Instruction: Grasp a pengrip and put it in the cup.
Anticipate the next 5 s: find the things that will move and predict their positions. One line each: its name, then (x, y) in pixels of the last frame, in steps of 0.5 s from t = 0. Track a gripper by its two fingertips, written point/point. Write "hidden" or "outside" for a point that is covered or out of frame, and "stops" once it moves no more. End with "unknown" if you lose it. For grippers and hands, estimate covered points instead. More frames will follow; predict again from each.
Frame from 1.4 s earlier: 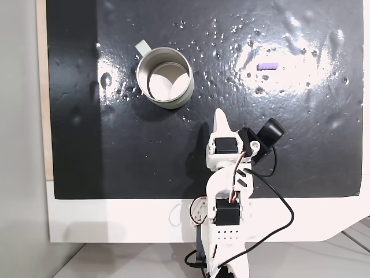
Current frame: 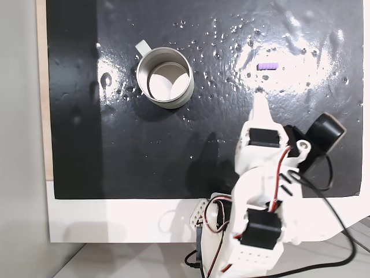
purple pen grip: (267, 67) (267, 67) (267, 67) (267, 67) hidden hidden hidden (273, 71) hidden hidden hidden
gripper: (255, 102)/(253, 113) (278, 87)/(275, 110) (279, 76)/(279, 100) (272, 78)/(272, 99) (269, 71)/(269, 92) (270, 75)/(271, 94) (271, 74)/(271, 84) (274, 69)/(274, 70) (294, 52)/(294, 53) (276, 46)/(276, 47) (211, 62)/(211, 63)

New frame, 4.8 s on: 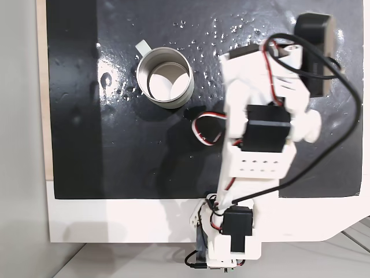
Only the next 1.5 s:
gripper: (237, 54)/(237, 55) (179, 69)/(179, 70) (161, 76)/(163, 78) (163, 75)/(188, 115)

